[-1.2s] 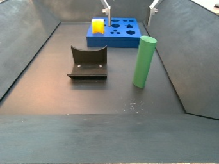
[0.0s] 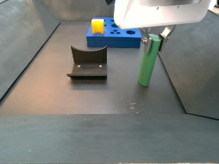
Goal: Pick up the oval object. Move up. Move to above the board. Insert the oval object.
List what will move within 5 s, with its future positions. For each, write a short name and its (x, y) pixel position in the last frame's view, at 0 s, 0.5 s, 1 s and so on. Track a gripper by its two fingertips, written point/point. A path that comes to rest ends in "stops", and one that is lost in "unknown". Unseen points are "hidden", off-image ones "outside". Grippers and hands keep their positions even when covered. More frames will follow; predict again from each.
green oval peg: (150, 60) (149, 58) (149, 56) (149, 54) (150, 36) (147, 21) (142, 13) (136, 7) hidden hidden hidden
gripper: (146, 52)/(159, 50) (147, 51)/(160, 49) (146, 49)/(158, 47) (145, 45)/(158, 44) (148, 26)/(161, 25) (146, 1)/(159, 1) outside outside outside outside outside

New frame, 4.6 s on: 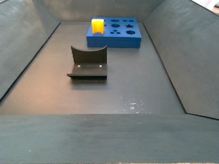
green oval peg: hidden hidden (119, 0) (118, 0) (117, 0) (117, 2) (115, 3) (113, 6) (114, 9) stops
gripper: outside outside outside outside outside outside outside outside outside outside outside/(112, 1)

